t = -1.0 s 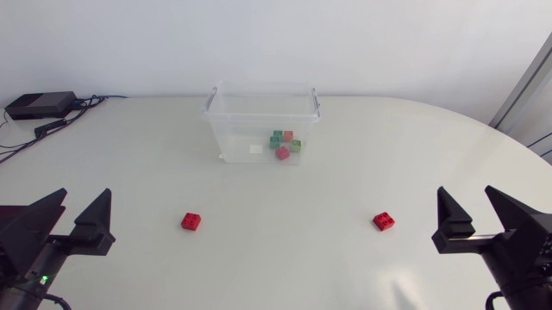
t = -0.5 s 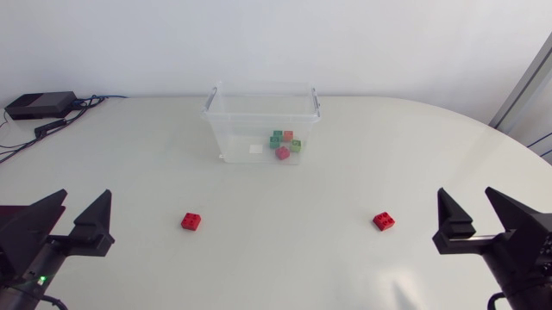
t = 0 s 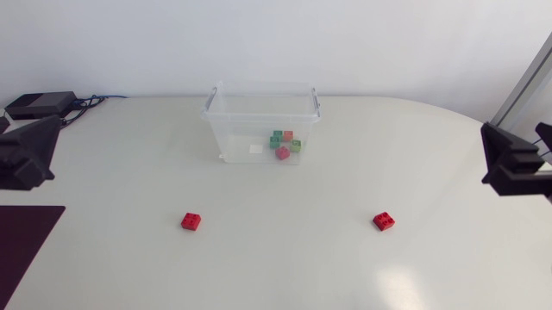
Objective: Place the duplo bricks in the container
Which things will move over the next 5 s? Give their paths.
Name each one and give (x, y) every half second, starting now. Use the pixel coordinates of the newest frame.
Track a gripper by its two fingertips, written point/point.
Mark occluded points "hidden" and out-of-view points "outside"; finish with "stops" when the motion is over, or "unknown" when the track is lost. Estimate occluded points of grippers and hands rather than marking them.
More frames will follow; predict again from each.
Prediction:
red duplo brick: (191, 221) (191, 221) (191, 221) (191, 221) (191, 222) (191, 208) (198, 162) (222, 105) (250, 127) (263, 145) (263, 146)
red duplo brick: (384, 221) (384, 221) (384, 221) (384, 221) (384, 221) (384, 222) (383, 214) (377, 194) (358, 134) (320, 92) (281, 120)
robot's left gripper: (16, 124)/(71, 124) (100, 150)/(143, 154) (141, 184)/(176, 194) (164, 220)/(194, 230) (182, 220)/(205, 229) (191, 217)/(201, 220) (188, 165)/(200, 169) (214, 97)/(225, 100) (237, 95)/(255, 99) (198, 78)/(233, 82) (161, 92)/(201, 99)
robot's right gripper: (472, 129)/(530, 130) (425, 123)/(474, 119) (389, 165)/(425, 165) (387, 204)/(419, 197) (381, 211)/(412, 202) (373, 224)/(402, 212) (371, 229)/(390, 219) (372, 209)/(382, 203) (349, 139)/(360, 133) (310, 86)/(322, 82) (275, 90)/(295, 82)

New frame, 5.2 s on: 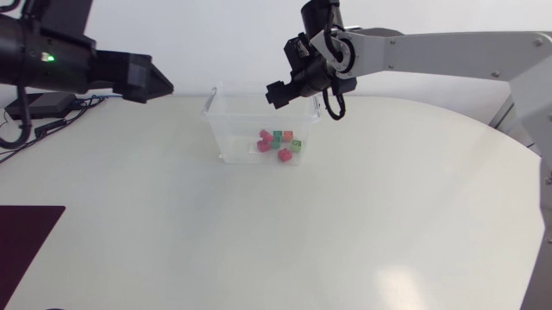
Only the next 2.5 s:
red duplo brick: (267, 136) (235, 134) stops
robot's left gripper: (136, 89)/(178, 97) (81, 107)/(128, 115) (60, 125)/(109, 135) (50, 140)/(103, 152) (55, 167)/(108, 176) (70, 190)/(119, 194)
robot's right gripper: (272, 101)/(299, 91) (329, 76)/(370, 60) (410, 108)/(461, 93) (445, 143)/(503, 130) (443, 170)/(499, 163) (432, 192)/(481, 190)

